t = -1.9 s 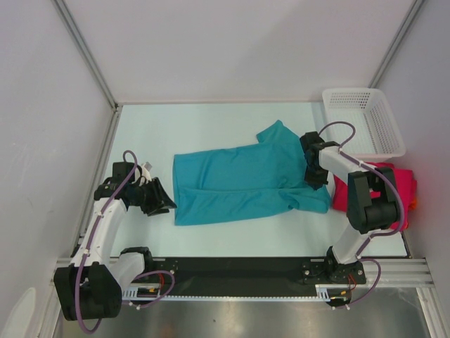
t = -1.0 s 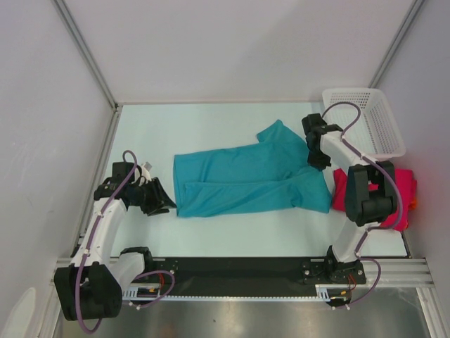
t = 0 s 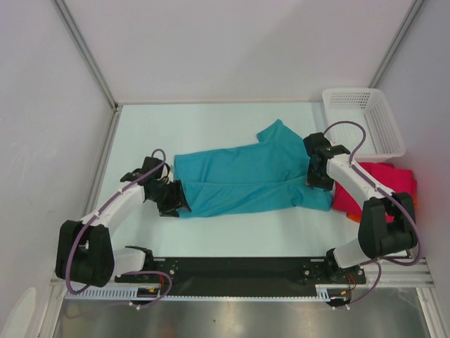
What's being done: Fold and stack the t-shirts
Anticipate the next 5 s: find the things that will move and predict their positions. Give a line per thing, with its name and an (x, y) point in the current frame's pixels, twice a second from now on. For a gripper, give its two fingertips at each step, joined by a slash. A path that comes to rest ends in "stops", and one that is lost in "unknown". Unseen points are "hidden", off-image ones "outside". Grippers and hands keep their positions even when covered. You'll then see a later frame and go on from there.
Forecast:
robot's left gripper: (179, 215)/(190, 210) (172, 210)/(185, 206) (184, 211)/(185, 211) (182, 204)/(182, 204) (172, 202)/(172, 202) (166, 201)/(166, 201) (163, 200)/(163, 200) (164, 200)/(164, 200) (165, 199)/(165, 199) (165, 199)/(165, 199) (159, 198)/(159, 198)
robot's right gripper: (314, 188)/(324, 190) (313, 193)/(325, 196) (313, 196)/(325, 198) (313, 198)/(326, 201) (313, 200)/(326, 202) (310, 202)/(323, 204) (304, 205)/(314, 207) (302, 205)/(315, 208) (303, 210)/(315, 212) (306, 211)/(306, 211) (313, 210)/(313, 210)

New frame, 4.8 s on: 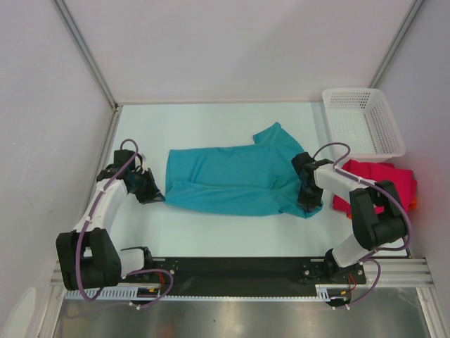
robot's left gripper: (163, 199)/(163, 199) (157, 197)/(157, 197) (154, 198)/(162, 191) (158, 200)/(166, 193) (158, 199)/(166, 192) (158, 199)/(166, 193) (158, 199)/(166, 193) (158, 199)/(166, 193) (158, 199)/(167, 192) (155, 156)/(167, 145) (171, 158)/(183, 148)
robot's right gripper: (309, 211)/(309, 211) (315, 208)/(315, 208) (309, 202)/(317, 205) (286, 184)/(294, 186) (279, 182)/(287, 184) (280, 182)/(284, 183) (283, 182)/(283, 182) (292, 173)/(292, 173) (288, 165)/(293, 166) (280, 122)/(290, 126) (277, 126)/(284, 131)

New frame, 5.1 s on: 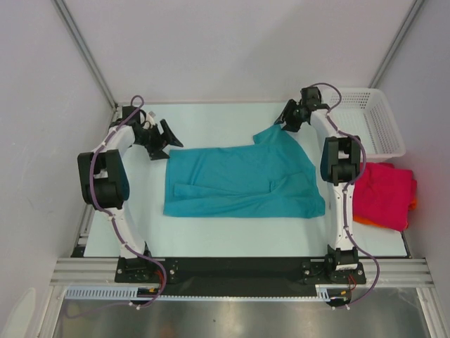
teal t-shirt: (247, 180) (247, 180) (247, 180) (247, 180) (247, 180) (247, 180) (247, 178) (248, 183) (249, 187) (250, 190) (252, 193)
robot's left gripper: (170, 157)/(182, 146) (165, 160)/(179, 149) (166, 164)/(180, 153) (168, 158)/(180, 147) (175, 153)/(182, 144) (181, 153)/(181, 153) (177, 145)/(177, 145) (175, 151)/(175, 151) (176, 170)/(176, 170) (174, 170)/(174, 170) (174, 181)/(174, 181)
robot's right gripper: (276, 124)/(283, 129) (286, 121)/(293, 127) (281, 121)/(288, 126) (275, 121)/(282, 126) (275, 125)/(277, 126) (277, 129)/(277, 129) (289, 120)/(289, 120) (289, 135)/(289, 135) (298, 149)/(298, 149) (309, 161)/(309, 161) (314, 168)/(314, 168)

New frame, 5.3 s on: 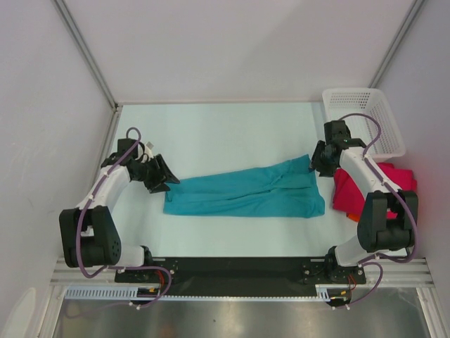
robot's left gripper: (170, 188)/(179, 182) (170, 188)/(180, 180) (174, 188)/(184, 180) (174, 188)/(185, 180) (175, 188)/(185, 180) (175, 189)/(185, 181) (175, 189)/(186, 181) (176, 190)/(186, 182) (176, 191)/(186, 183) (168, 190)/(180, 183) (168, 206)/(180, 198)
robot's right gripper: (311, 171)/(320, 174) (306, 165)/(318, 170) (281, 162)/(293, 165) (275, 172)/(287, 175) (279, 180)/(291, 182) (284, 181)/(284, 181) (284, 180)/(284, 180) (277, 206)/(288, 207) (273, 201)/(284, 202) stops

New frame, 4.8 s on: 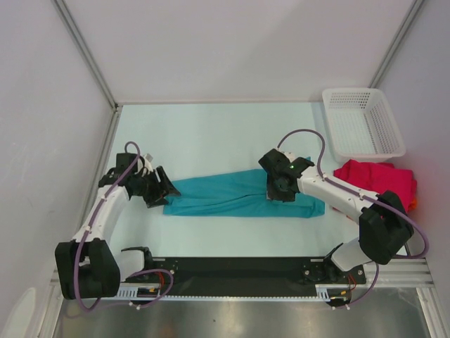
teal t-shirt: (252, 194) (252, 194) (252, 194) (251, 194) (251, 194) (250, 194) (252, 186) (253, 178) stops
robot's left gripper: (168, 202)/(180, 194) (171, 204)/(178, 199) (175, 202)/(175, 202) (170, 203)/(170, 203) (162, 212)/(176, 203) (166, 201)/(179, 193) (171, 199)/(183, 190) (174, 201)/(186, 193) (170, 193)/(183, 184) (164, 194)/(178, 186) (181, 193)/(181, 193)
robot's right gripper: (272, 199)/(282, 200) (272, 199)/(282, 200) (272, 199)/(283, 200) (278, 196)/(288, 197) (283, 196)/(294, 197) (285, 183)/(295, 186) (286, 176)/(296, 179) (285, 153)/(295, 155) (287, 148)/(298, 150) (284, 157)/(296, 159) (286, 155)/(298, 158)

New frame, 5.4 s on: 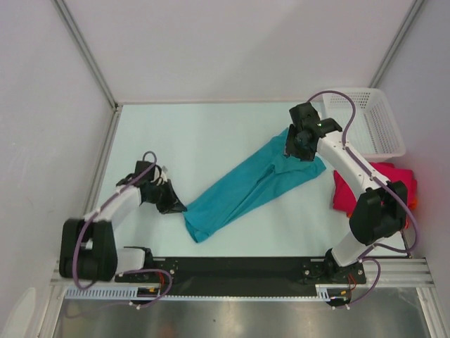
teal t-shirt: (254, 181) (249, 187) (246, 189) (245, 190) (239, 192) (232, 195) (234, 193) (234, 193) (237, 189) (245, 178) (251, 170)
robot's left gripper: (186, 210)/(186, 210) (179, 225)/(194, 215) (178, 219)/(194, 208) (179, 218)/(195, 208) (179, 217)/(195, 207) (179, 217)/(195, 207) (178, 216)/(194, 206) (179, 215)/(195, 205) (179, 215)/(195, 206) (180, 213)/(196, 203) (188, 209)/(203, 200)
robot's right gripper: (288, 156)/(301, 159) (279, 159)/(291, 162) (281, 139)/(293, 143) (278, 138)/(290, 142) (269, 135)/(269, 135) (223, 144)/(235, 142) (247, 129)/(262, 127) (254, 153)/(270, 152) (260, 156)/(275, 156) (270, 134)/(284, 137) (265, 133)/(282, 135)

